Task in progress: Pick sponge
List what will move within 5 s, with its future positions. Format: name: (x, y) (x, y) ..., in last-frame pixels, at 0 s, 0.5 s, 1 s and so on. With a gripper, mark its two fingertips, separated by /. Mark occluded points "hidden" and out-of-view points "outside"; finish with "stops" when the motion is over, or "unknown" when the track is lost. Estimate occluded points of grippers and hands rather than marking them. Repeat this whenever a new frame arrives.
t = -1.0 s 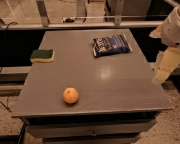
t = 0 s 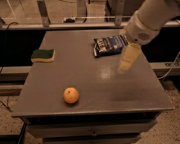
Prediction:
green and yellow sponge: (42, 56) (42, 56) (42, 56) (42, 56) (42, 56) (42, 56) (42, 56) (42, 56) (42, 56) (44, 52) (46, 45)
robot gripper: (121, 72)/(120, 33) (89, 66)/(93, 32) (64, 62)/(72, 33) (52, 60)/(61, 35) (46, 61)/(55, 37) (42, 62)/(52, 39) (39, 63)/(49, 41) (39, 63)/(48, 44) (42, 62)/(46, 50) (44, 59)/(47, 47) (46, 52)/(49, 40)

